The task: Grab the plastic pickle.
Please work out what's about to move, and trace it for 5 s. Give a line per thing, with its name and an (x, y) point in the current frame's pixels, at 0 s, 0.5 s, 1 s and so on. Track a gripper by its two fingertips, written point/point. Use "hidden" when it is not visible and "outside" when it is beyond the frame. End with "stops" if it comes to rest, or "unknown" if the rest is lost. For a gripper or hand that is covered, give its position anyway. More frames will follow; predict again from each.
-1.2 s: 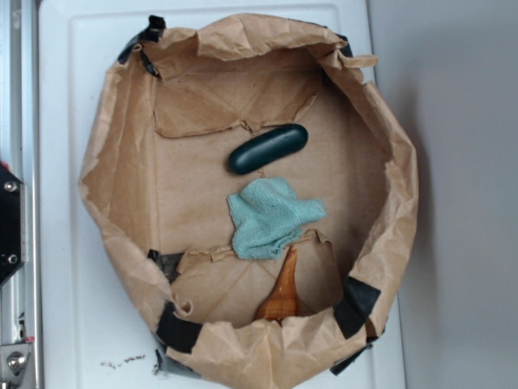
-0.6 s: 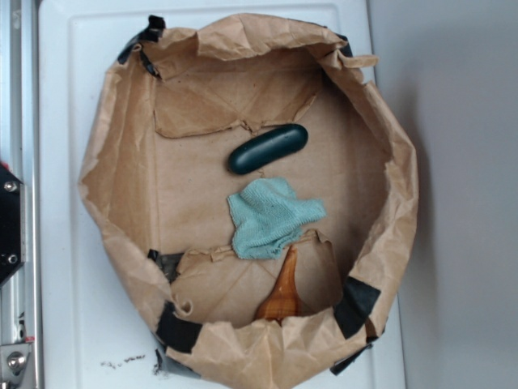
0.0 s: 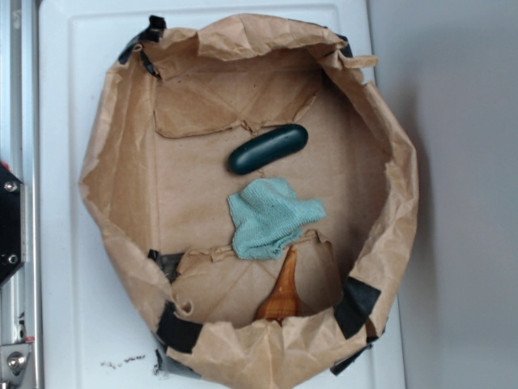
dark green plastic pickle: (267, 149) (267, 149) (267, 149) (267, 149) hidden hidden (267, 149) (267, 149) hidden hidden (255, 147)
light teal cloth: (271, 218) (271, 218) (271, 218) (271, 218) (271, 218) (271, 218) (271, 218) (272, 219) (276, 223) (269, 222) (261, 222)
black robot gripper: outside (60, 304)/(67, 383) (123, 264)/(136, 364) (186, 224)/(206, 344) (234, 203)/(250, 331) (283, 153)/(293, 283) (278, 104)/(284, 227) (266, 121)/(272, 223) (277, 162)/(285, 236) (267, 133)/(272, 228) (257, 104)/(259, 220)

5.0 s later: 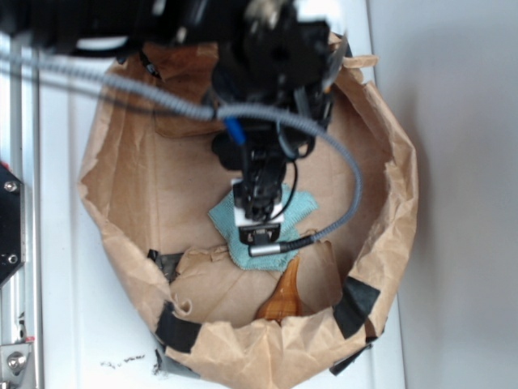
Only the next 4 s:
dark green plastic pickle: (255, 147) (255, 147) (255, 147) (255, 147) (255, 147) hidden hidden hidden (236, 140)
black robot gripper: (257, 104)/(259, 220) (288, 55)/(299, 177) (295, 59)/(307, 174) (289, 68)/(298, 176) (273, 83)/(280, 181) (265, 102)/(272, 188) (265, 115)/(272, 186) (260, 121)/(265, 173) (257, 121)/(260, 164)

